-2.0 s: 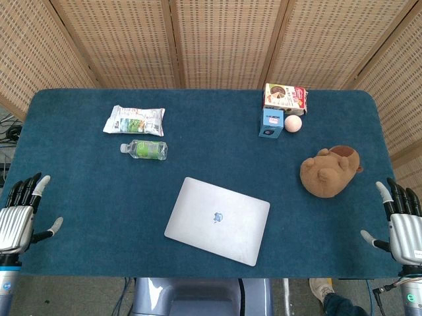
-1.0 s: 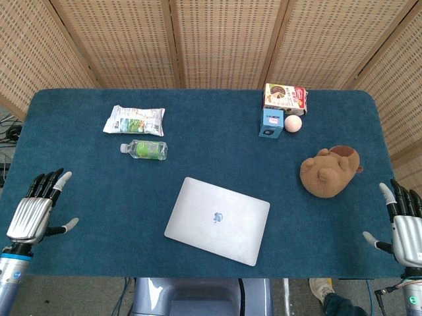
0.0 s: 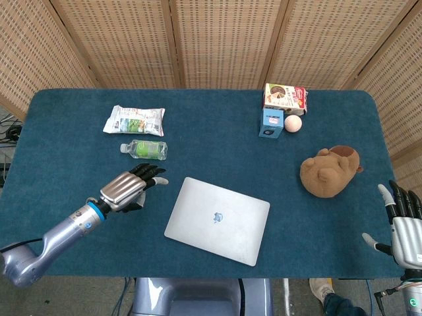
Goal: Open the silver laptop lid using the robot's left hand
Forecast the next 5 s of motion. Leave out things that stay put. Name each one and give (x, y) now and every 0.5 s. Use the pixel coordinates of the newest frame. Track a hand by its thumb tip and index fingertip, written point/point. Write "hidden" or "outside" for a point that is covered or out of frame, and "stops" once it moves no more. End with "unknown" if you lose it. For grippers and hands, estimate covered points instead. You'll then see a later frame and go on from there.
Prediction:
silver laptop: (218, 220) (218, 220) (218, 220) (218, 220) (218, 220) (218, 223) (218, 229) (221, 235) stops
left robot hand: (144, 194)/(167, 182) (171, 189)/(191, 182) (187, 189)/(206, 181) (188, 189)/(204, 182) (189, 189)/(203, 182) (186, 193)/(200, 186) (183, 199)/(196, 191) (184, 201)/(197, 191) (188, 221)/(207, 197) (195, 253)/(225, 223) (196, 273)/(230, 244)
right robot hand: (363, 234)/(379, 185) (364, 235)/(381, 186) (367, 236)/(383, 187) (369, 237)/(388, 188) (372, 238)/(391, 189) (373, 238)/(394, 190) (373, 238)/(394, 190) (372, 238)/(393, 190) (371, 239)/(392, 190) (372, 240)/(393, 191) (373, 241)/(395, 193)

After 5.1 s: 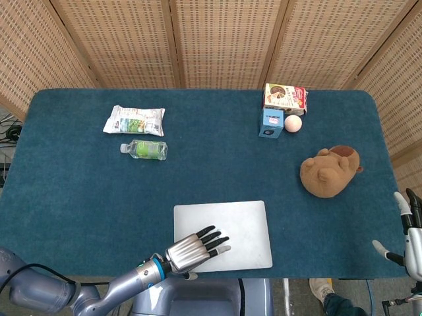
silver laptop: (222, 237) (222, 237) (222, 237) (222, 237) (223, 231) (223, 230) (223, 230) (223, 229) (225, 227) (227, 222) (228, 213)
left robot hand: (196, 276)/(230, 248) (197, 278)/(230, 251) (197, 275)/(229, 248) (198, 275)/(229, 248) (195, 266)/(226, 238) (203, 269)/(234, 241) (214, 267)/(244, 240) (218, 265)/(248, 238) (223, 262)/(251, 238) (228, 255)/(254, 236) (231, 241)/(255, 224)
right robot hand: (373, 242)/(396, 193) (376, 242)/(399, 194) (378, 243)/(402, 195) (380, 244)/(404, 196) (380, 244)/(405, 196) (381, 244)/(407, 196) (383, 245)/(410, 197) stops

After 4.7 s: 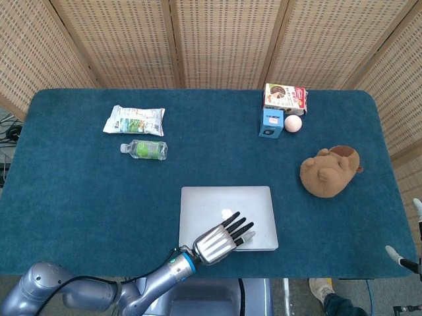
silver laptop: (228, 219) (228, 210) (228, 210) (228, 210) (228, 210) (228, 210) (228, 210) (228, 209) (228, 205) (229, 195) (229, 192)
left robot hand: (230, 251)/(255, 233) (231, 234)/(255, 218) (230, 222)/(252, 202) (227, 211)/(249, 189) (225, 207)/(245, 183) (224, 203)/(245, 180) (220, 198)/(240, 173) (216, 193)/(236, 167) (208, 175)/(224, 149) (190, 155)/(202, 128) (179, 146)/(189, 118)
right robot hand: (386, 247)/(414, 199) (384, 246)/(410, 197) (365, 245)/(379, 195) (336, 246)/(334, 197) (302, 255)/(285, 210) (278, 263)/(258, 219) (274, 268)/(252, 227) (275, 272)/(250, 235) (277, 274)/(250, 238) (277, 274)/(251, 238) (277, 272)/(251, 235)

